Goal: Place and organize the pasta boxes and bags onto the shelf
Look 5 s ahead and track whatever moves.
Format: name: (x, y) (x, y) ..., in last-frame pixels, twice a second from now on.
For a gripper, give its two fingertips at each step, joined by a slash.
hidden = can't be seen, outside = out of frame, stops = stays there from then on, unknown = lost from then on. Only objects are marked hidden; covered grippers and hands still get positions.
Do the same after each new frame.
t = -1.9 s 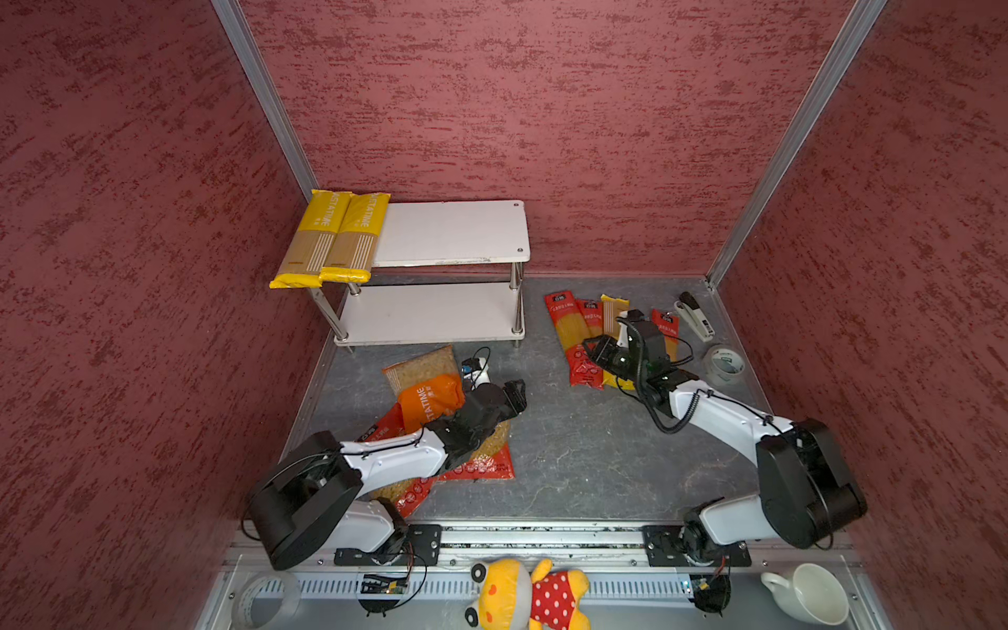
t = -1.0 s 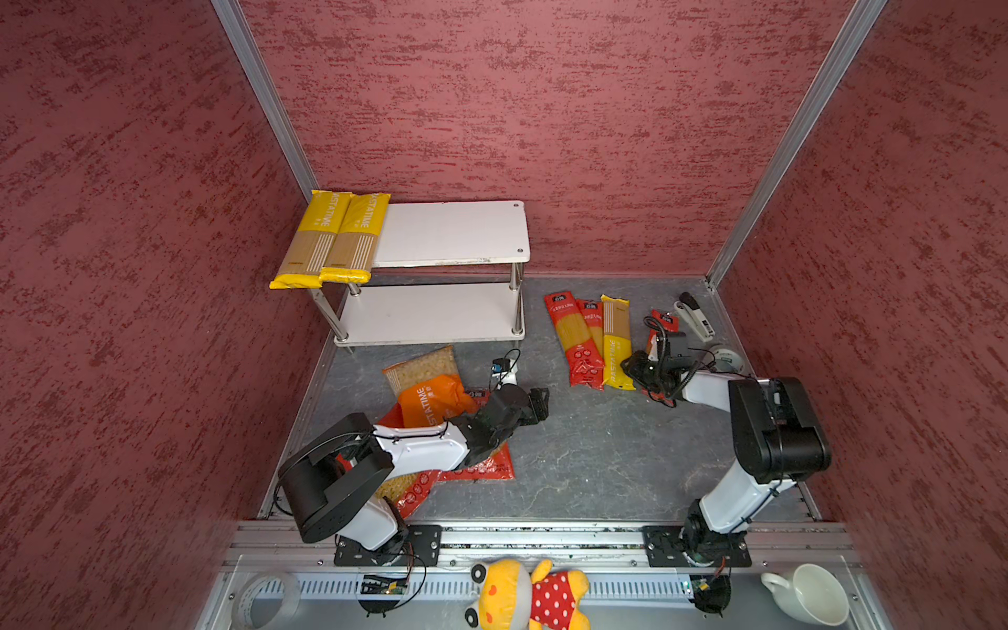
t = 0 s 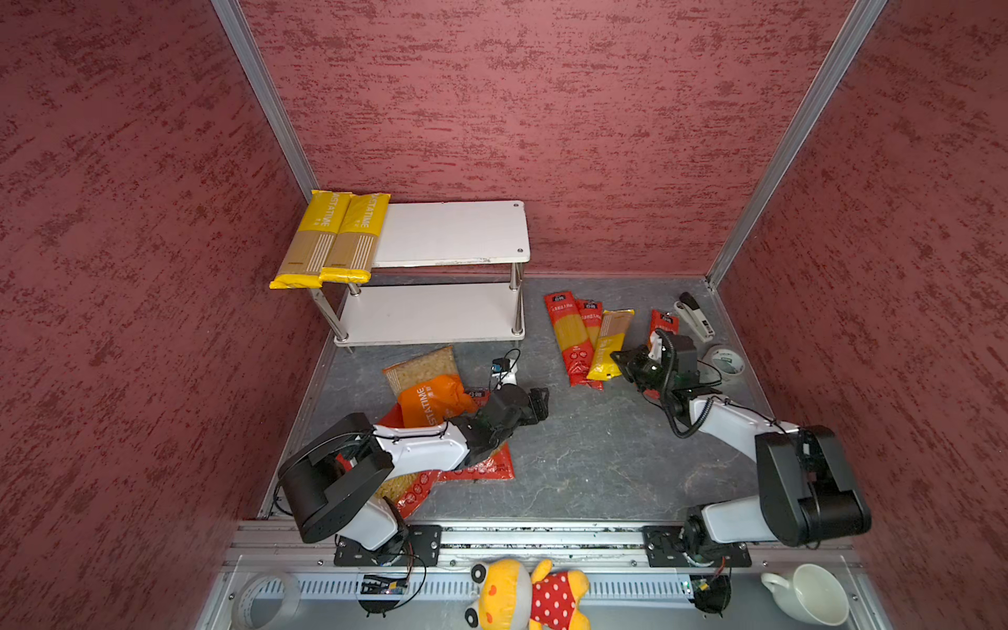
yellow spaghetti bag: (610, 343) (595, 357) (581, 370) (565, 380) (550, 390) (546, 396) (545, 398) (545, 404) (551, 405) (561, 367) (577, 306)
robot's left gripper: (522, 396)/(548, 392) (508, 394)/(534, 388) (521, 397)/(547, 394) (542, 405)/(566, 403) (537, 407)/(560, 401) (531, 407)/(554, 401) (529, 416)/(548, 408) (533, 412)/(544, 407) (527, 398)/(541, 391) (509, 371)/(526, 366) (505, 366)/(520, 360)
robot's right gripper: (609, 354)/(610, 354) (544, 359)/(549, 369) (593, 325)/(606, 336) (614, 343)/(633, 355) (584, 393)/(603, 403) (575, 391)/(597, 395) (556, 395)/(572, 398) (557, 418)/(561, 420) (560, 424)/(561, 424) (564, 382)/(565, 383) (575, 316)/(575, 316)

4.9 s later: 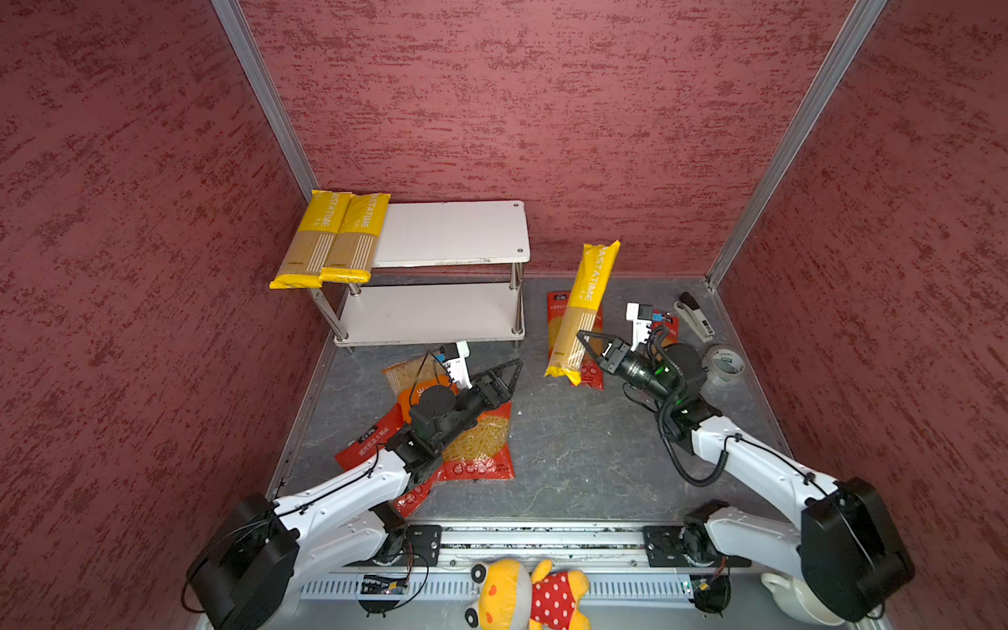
yellow spaghetti bag: (583, 310) (553, 290) (528, 274) (524, 276) (518, 279) (510, 287) (517, 297) (535, 291) (499, 246) (436, 241) (415, 253)
robot's left gripper: (503, 368)/(520, 362) (514, 351)/(521, 349) (501, 332)/(504, 331) (496, 326)/(498, 326) (489, 324)/(491, 323) (476, 316)/(478, 316) (485, 317)/(487, 317) (503, 309)/(506, 308) (469, 268)/(472, 268) (416, 269)/(419, 266) (393, 295)/(398, 278)
robot's right gripper: (577, 333)/(577, 333) (542, 300)/(542, 300) (520, 306)/(520, 306) (519, 303)/(519, 303) (519, 303)/(519, 303) (521, 301)/(521, 301) (533, 311)/(533, 312) (549, 330)/(550, 331) stops

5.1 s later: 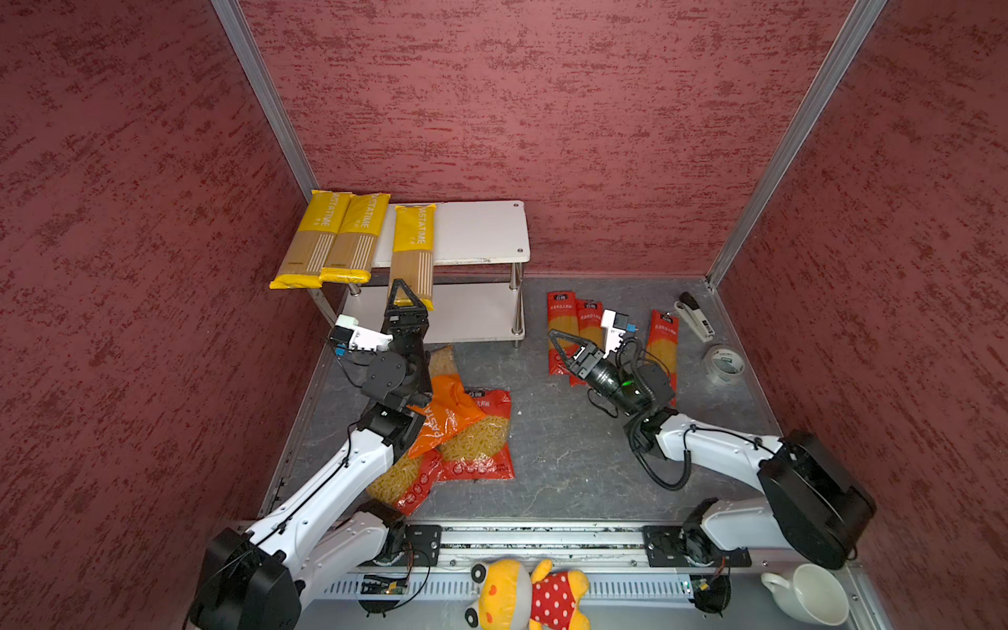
yellow spaghetti bag: (413, 255) (411, 251) (404, 242) (397, 239) stops
red spaghetti bag: (562, 332) (562, 332) (562, 332) (562, 332) (562, 332) (562, 332) (562, 332) (562, 332) (562, 332) (562, 338) (562, 355)
robot's left gripper: (396, 297)/(400, 281) (398, 294)/(399, 290) (389, 278)/(389, 274) (377, 273)/(377, 269) (378, 286)/(379, 266) (379, 321)/(384, 302) (444, 370)/(458, 354) (503, 382)/(525, 374) (519, 388)/(543, 384) stops
robot's right gripper: (551, 331)/(552, 333) (550, 332)/(550, 335) (550, 332)/(550, 335) (550, 332)/(550, 335) (550, 332)/(550, 335) (547, 334)/(548, 337) (541, 337)/(544, 341) (578, 352)/(586, 360) (570, 342)/(581, 347) (569, 351)/(579, 356) (571, 359)/(571, 359)

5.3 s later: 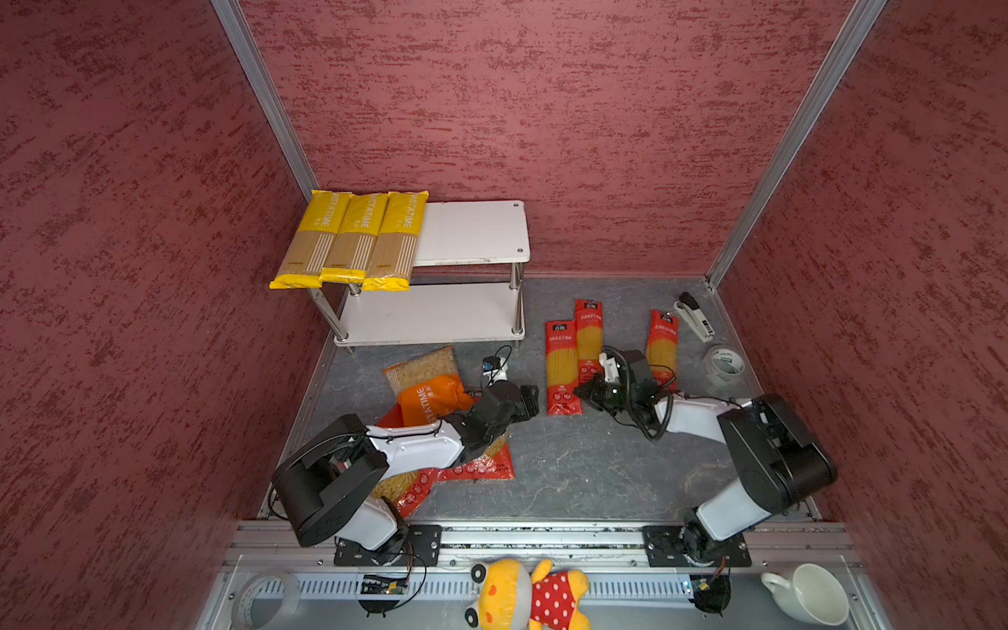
red spaghetti bag: (562, 367) (558, 387) (558, 387) (555, 389) (562, 386) (556, 333) (550, 281) (530, 266) (516, 269) stops
robot's left gripper: (513, 394)/(537, 389) (523, 401)/(546, 396) (539, 401)/(555, 396) (544, 399)/(549, 397) (537, 382)/(545, 378) (514, 366)/(528, 362) (521, 357)/(538, 357) (505, 331)/(516, 330) (497, 320)/(502, 318) (496, 314)/(498, 312) (497, 312)/(498, 310)
robot's right gripper: (573, 392)/(573, 392) (580, 398)/(590, 404) (564, 390)/(573, 397) (554, 390)/(557, 393) (561, 388)/(563, 389) (581, 333)/(583, 334) (568, 278)/(570, 278) (522, 280)/(524, 280) (517, 278)/(517, 279) stops

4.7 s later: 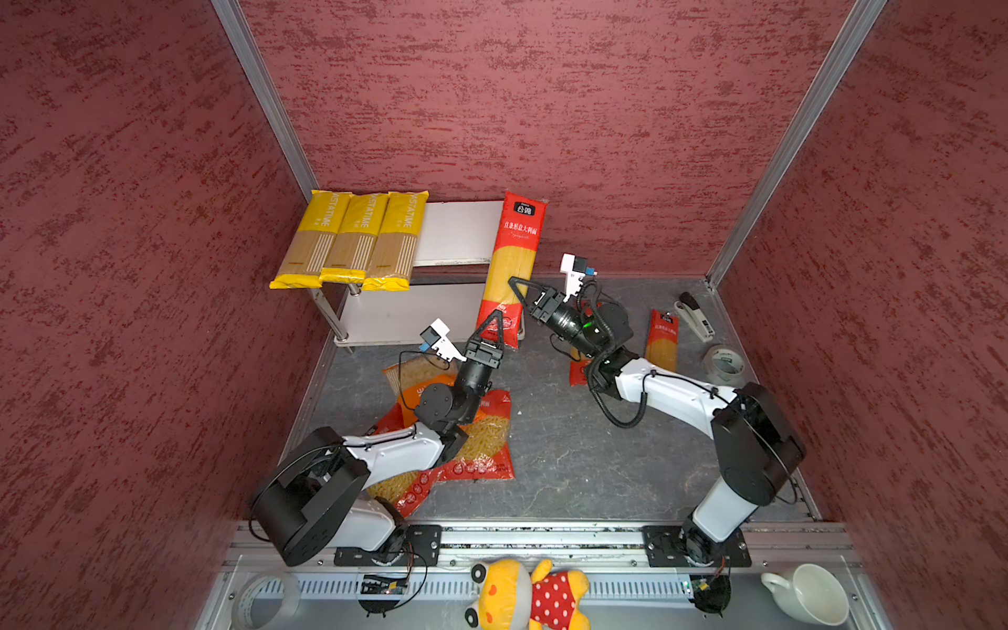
red spaghetti bag: (512, 271) (509, 271) (501, 270) (475, 260) (444, 243) (433, 244) stops
robot's left gripper: (497, 314)/(499, 312) (493, 310)/(495, 308) (486, 307)/(487, 305) (463, 295)/(464, 292) (443, 271)/(443, 267) (423, 272)/(421, 254) (425, 278)/(424, 273) (427, 268)/(427, 265) (422, 269)/(421, 266) (419, 283)/(415, 264) (426, 323)/(427, 303)
robot's right gripper: (511, 279)/(511, 280) (510, 279)/(511, 281) (512, 282)/(513, 286) (523, 276)/(523, 278) (527, 291)/(528, 293) (530, 294)/(530, 296) (530, 294)/(531, 297) (533, 295)/(534, 298) (533, 295)/(534, 298) (533, 297)/(534, 300) (536, 307)/(539, 310)

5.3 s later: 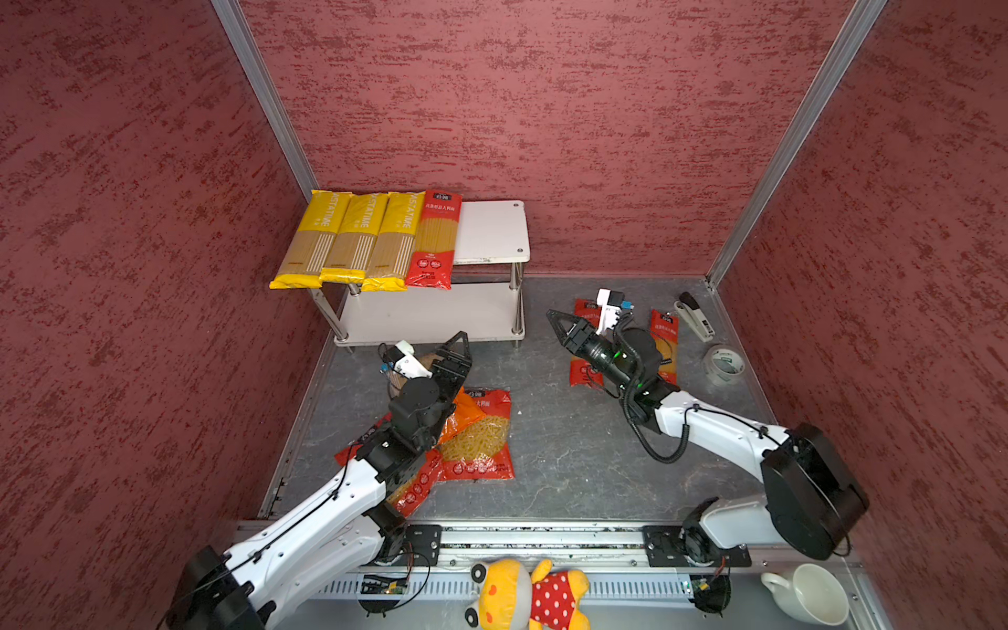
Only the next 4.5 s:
red spaghetti bag: (587, 343) (587, 343) (587, 343) (589, 345) (576, 370) (567, 386) (567, 386) (564, 386) stops
robot's left gripper: (455, 353)/(465, 334) (501, 380)/(519, 366) (511, 385)/(530, 373) (512, 384)/(530, 372) (520, 388)/(540, 377) (539, 390)/(560, 383) (543, 403)/(562, 398) (546, 402)/(558, 397) stops
robot's right gripper: (550, 312)/(556, 316) (596, 348)/(608, 355) (589, 359)/(601, 365) (595, 367)/(597, 368) (584, 395)/(585, 395) (590, 391)/(600, 396) (578, 385)/(587, 391) (568, 387)/(570, 388) (571, 386)/(580, 392) (561, 381)/(568, 387)

